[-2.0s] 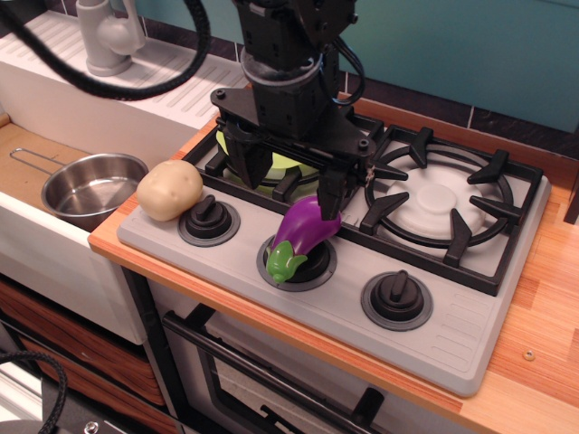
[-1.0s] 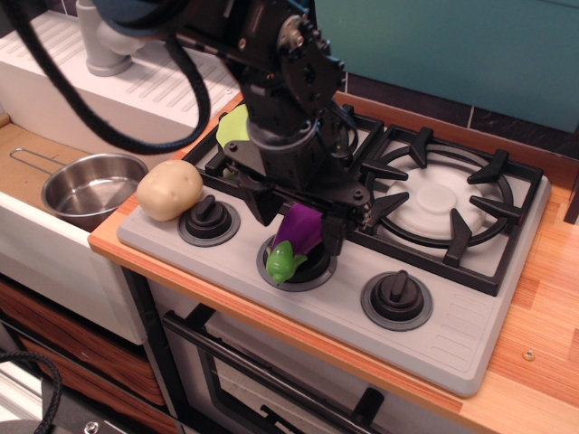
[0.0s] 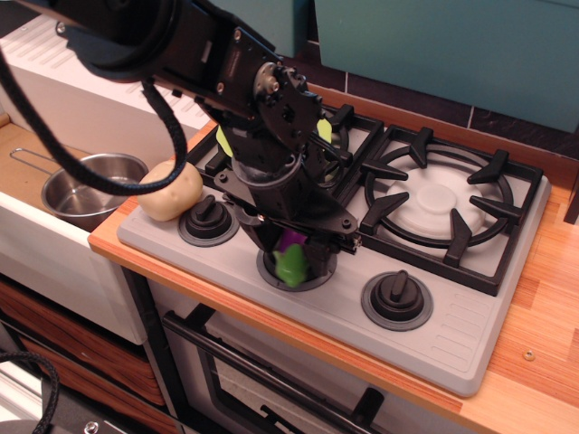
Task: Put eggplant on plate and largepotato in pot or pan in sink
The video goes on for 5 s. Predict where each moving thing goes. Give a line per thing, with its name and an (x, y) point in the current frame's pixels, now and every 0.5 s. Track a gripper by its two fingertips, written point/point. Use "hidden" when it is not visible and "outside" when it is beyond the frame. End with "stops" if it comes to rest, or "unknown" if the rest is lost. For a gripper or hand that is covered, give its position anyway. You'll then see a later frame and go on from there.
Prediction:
purple toy eggplant: (301, 232) (305, 221) (298, 198) (292, 152) (273, 109) (269, 84) (272, 78) (239, 124) stops
black robot gripper: (269, 252)/(317, 273) (270, 252)/(306, 269) (257, 224)/(295, 241) (245, 173)/(282, 191) (227, 128)/(260, 142) (224, 102)/(255, 115) (229, 94)/(260, 108) (222, 107)/(272, 127) (224, 116)/(277, 139) (229, 102)/(284, 128) (213, 116)/(266, 145)

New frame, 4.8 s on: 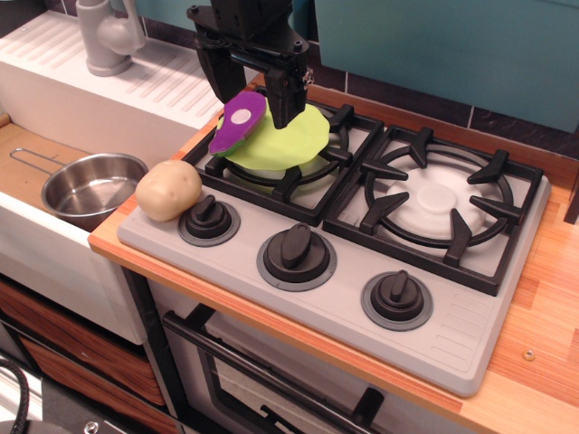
large beige potato: (169, 190) (169, 190) (169, 190) (169, 190) (169, 190) (169, 190) (167, 189) (161, 189) (156, 188) (156, 189) (167, 177)
black robot gripper: (226, 102)/(280, 128) (192, 138)/(245, 171) (149, 140)/(201, 175) (120, 136)/(173, 171) (127, 149)/(180, 183) (140, 166)/(193, 198) (149, 179)/(198, 209) (142, 182)/(189, 211) (138, 184)/(183, 212) (141, 187)/(185, 214) (153, 177)/(196, 203)

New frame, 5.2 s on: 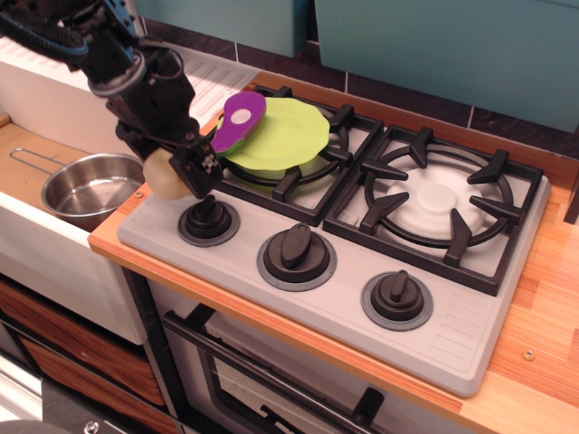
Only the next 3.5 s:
large beige potato: (173, 170) (133, 137) (116, 128) (103, 138) (93, 146) (87, 174) (92, 191) (90, 190)
black robot gripper: (158, 172)/(201, 197) (120, 137)/(159, 162) (103, 128)/(140, 152) (88, 137)/(125, 161) (79, 146)/(115, 169) (75, 149)/(112, 173) (89, 154)/(125, 175) (85, 120)/(128, 140)

